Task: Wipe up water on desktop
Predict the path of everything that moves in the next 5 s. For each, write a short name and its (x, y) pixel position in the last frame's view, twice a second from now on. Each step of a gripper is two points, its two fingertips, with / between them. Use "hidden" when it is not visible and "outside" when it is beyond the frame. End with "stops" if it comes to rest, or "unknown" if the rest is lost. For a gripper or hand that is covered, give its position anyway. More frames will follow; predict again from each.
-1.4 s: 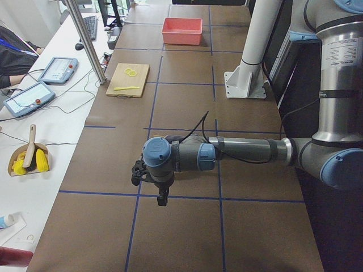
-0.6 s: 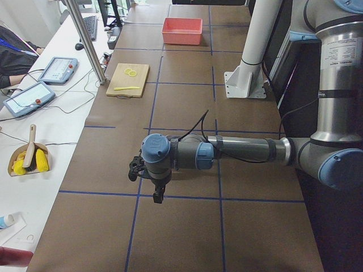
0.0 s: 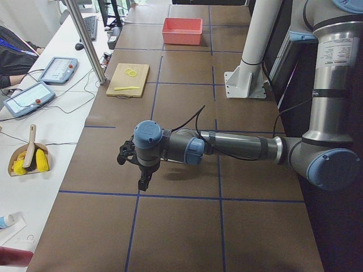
dark grey cloth: hidden hidden hidden (170, 146) (170, 146) (169, 145) (169, 144) (168, 138) (166, 121) (165, 104) (170, 89)
robot's left gripper: (147, 187)/(155, 168) (147, 175)/(155, 157) (156, 152)/(161, 135) (163, 149)/(167, 134) (166, 148)/(169, 136) (167, 144)/(168, 141) (167, 141)/(167, 141) (166, 133)/(166, 133) (160, 116)/(160, 116) (160, 95)/(160, 94) (165, 73)/(165, 73)
robot's right gripper: (192, 1)/outside (192, 1)/outside (192, 1)/outside (192, 1)/outside (192, 1)/outside (192, 1)/outside (192, 1)/outside (190, 1)/outside (184, 3)/outside (180, 11)/(173, 8) (179, 24)/(170, 22)

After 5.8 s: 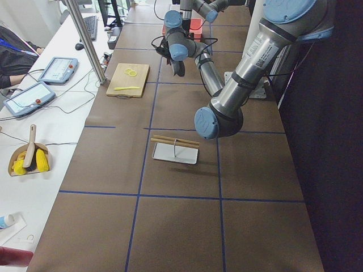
dark grey cloth: (178, 66) (182, 63) (185, 61) (189, 60) (188, 59) (187, 58) (187, 58) hidden hidden hidden (182, 47)
robot's left gripper: (173, 57)/(173, 57) (175, 52)/(174, 51) (180, 49)/(180, 49) (184, 47)/(183, 47) (184, 47)/(184, 46) (184, 47)/(184, 47) (184, 48)/(184, 48) (188, 56)/(179, 49) (186, 70)/(177, 58) (180, 95)/(177, 82) (174, 128)/(177, 114)
robot's right gripper: (186, 46)/(176, 43) (192, 55)/(180, 51) (193, 57)/(181, 53) (192, 57)/(181, 53) (189, 57)/(183, 55) (186, 56)/(185, 56) (185, 56)/(184, 55) (184, 55)/(183, 55) (182, 55)/(182, 55) (181, 50)/(181, 50) (182, 47)/(182, 47)

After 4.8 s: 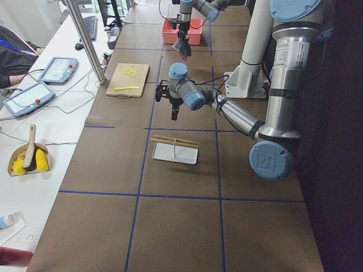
dark grey cloth: (182, 48) (183, 47) (184, 47) (186, 49) (188, 50) (187, 60) (185, 72) (184, 73) (185, 64) (186, 55) (185, 54)
robot's left gripper: (176, 112)/(177, 99) (170, 149)/(175, 135) (172, 189)/(178, 170) (180, 202)/(183, 181) stops
robot's right gripper: (182, 48)/(181, 47) (183, 46)/(183, 46) (183, 45)/(183, 45) (184, 45)/(184, 45) (189, 46)/(189, 45) (188, 56)/(188, 56) (185, 73)/(185, 73) (185, 78)/(185, 78) (186, 63)/(186, 63) (188, 47)/(188, 46) (188, 49)/(188, 48)

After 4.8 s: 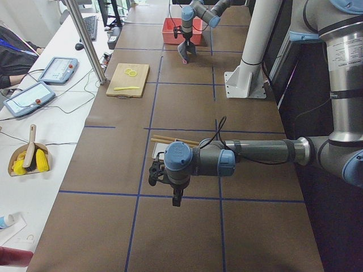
dark grey cloth: (187, 50) (184, 57) (182, 64) (180, 51) (178, 33) (181, 33) (184, 32) stops
robot's right gripper: (188, 46)/(188, 45) (187, 55)/(187, 55) (183, 66)/(183, 65) (182, 56)/(182, 55) (180, 34)/(180, 33) (180, 14)/(180, 14) (184, 6)/(183, 6) (185, 7)/(184, 3) (186, 3)/outside outside outside

